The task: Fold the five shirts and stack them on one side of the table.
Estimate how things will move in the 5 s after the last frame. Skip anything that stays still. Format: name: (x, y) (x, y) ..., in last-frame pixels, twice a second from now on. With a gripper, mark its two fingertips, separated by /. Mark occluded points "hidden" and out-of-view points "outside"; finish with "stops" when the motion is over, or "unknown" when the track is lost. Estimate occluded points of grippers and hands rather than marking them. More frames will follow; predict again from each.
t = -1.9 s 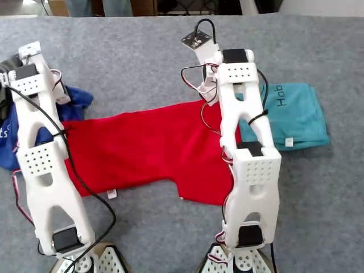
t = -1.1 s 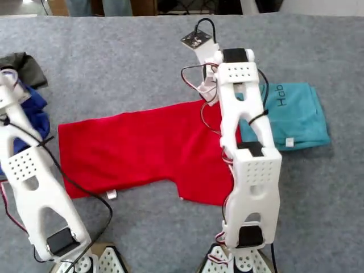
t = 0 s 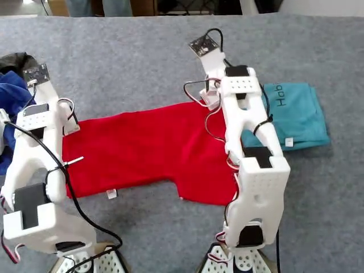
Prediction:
left gripper: (74, 134)/(61, 138) (73, 133)/(65, 135) (68, 128)/(64, 129) (60, 127)/(54, 129) (54, 131)/(47, 133) (50, 151)/(43, 154) (53, 176)/(47, 180) stops
right gripper: (226, 110)/(222, 112) (230, 111)/(227, 112) (235, 110)/(232, 112) (238, 108)/(235, 110) (241, 107)/(238, 108) (247, 129)/(243, 132) (243, 180)/(238, 187) (224, 198)/(219, 210) (213, 198)/(211, 209) (209, 195)/(209, 199) (208, 170)/(207, 174)

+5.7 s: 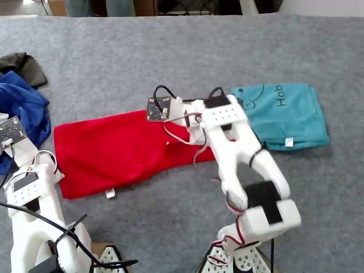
red shirt: (146, 146) (145, 145) (145, 146) (145, 146) (145, 146) (145, 146) (145, 146) (145, 146) (146, 145) (164, 139) (182, 134)
left gripper: (52, 177)/(45, 180) (52, 177)/(45, 180) (53, 177)/(46, 181) (62, 164)/(49, 172) (70, 153)/(53, 164) (71, 157)/(56, 165) (72, 160)/(59, 166) (70, 160)/(66, 162) (70, 160)/(67, 162) (123, 138)/(119, 139) (176, 117)/(172, 116)
right gripper: (205, 136)/(204, 140) (204, 121)/(202, 131) (209, 110)/(201, 121) (231, 95)/(218, 104) (250, 84)/(236, 92) (250, 84)/(236, 92) (250, 84)/(236, 92) (251, 84)/(238, 92) (287, 80)/(273, 85) (321, 82)/(307, 85) (354, 84)/(340, 85)

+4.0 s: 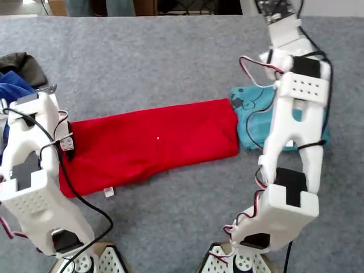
red shirt: (146, 145) (164, 139) (182, 134) (190, 135) stops
left gripper: (70, 160)/(67, 162) (123, 138)/(119, 139) (176, 117)/(172, 116) (216, 122)/(213, 120) (243, 120)/(222, 122) (152, 114)/(138, 117) (98, 111)/(88, 112) stops
right gripper: (287, 80)/(273, 85) (321, 82)/(307, 85) (354, 84)/(340, 85) outside outside outside (204, 110)/(197, 114) (197, 114)/(193, 116) (199, 111)/(195, 113) (193, 119)/(189, 121) (199, 124)/(196, 127)

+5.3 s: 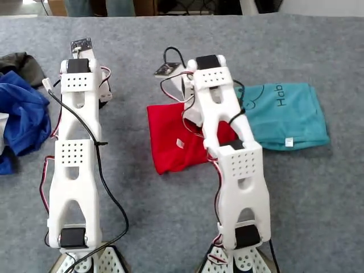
red shirt: (191, 135) (193, 135) (194, 136) (194, 136) (196, 137) (197, 137) (197, 137) (197, 137) stops
left gripper: (97, 110)/(88, 111) (97, 110)/(88, 111) (97, 110)/(88, 111) (97, 110)/(88, 111) (97, 110)/(88, 111) (97, 110)/(88, 111) (97, 110)/(88, 111) (97, 110)/(88, 111) (97, 110)/(88, 111) (97, 110)/(88, 111) (110, 110)/(101, 111)
right gripper: (207, 129)/(204, 131) (230, 135)/(227, 138) (233, 133)/(229, 135) (207, 128)/(203, 130) (227, 137)/(224, 139) (245, 149)/(242, 151) (228, 126)/(224, 128) (228, 139)/(224, 141) (248, 157)/(244, 159) (253, 151)/(250, 153) (249, 144)/(246, 146)

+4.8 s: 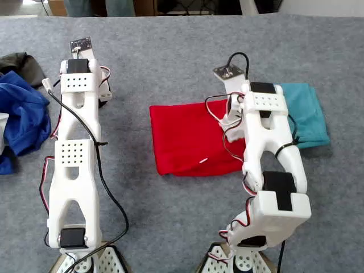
left gripper: (97, 110)/(88, 111) (128, 109)/(121, 109) (159, 108)/(154, 107) (160, 114)/(155, 113) (155, 118)/(151, 117) (131, 94)/(127, 94) (118, 102)/(113, 102) (102, 135)/(97, 135) (91, 156)/(86, 156) (88, 158)/(83, 158) (85, 159)/(80, 159)
right gripper: (244, 142)/(241, 144) (257, 147)/(254, 149) (271, 152)/(266, 153) (259, 158)/(254, 159) (247, 162)/(243, 163) (260, 154)/(254, 155) (262, 164)/(251, 165) (251, 159)/(237, 158) (242, 153)/(226, 151) (235, 148)/(221, 148) (228, 144)/(217, 144)

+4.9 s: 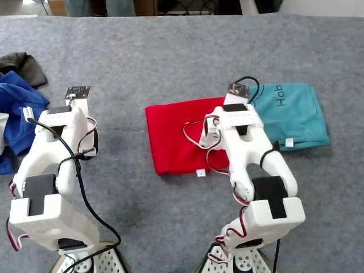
red shirt: (194, 136) (193, 135) (193, 131) (197, 117) (217, 106) (258, 101) (275, 106) (281, 114) stops
right gripper: (229, 144)/(217, 144) (224, 144)/(216, 144) (220, 139)/(216, 139) (220, 116)/(216, 117) (238, 102)/(235, 102) (285, 101)/(282, 101) (308, 107)/(304, 107) (323, 115)/(319, 114) (313, 114)/(305, 111) (314, 103)/(303, 100) (318, 90)/(306, 87)

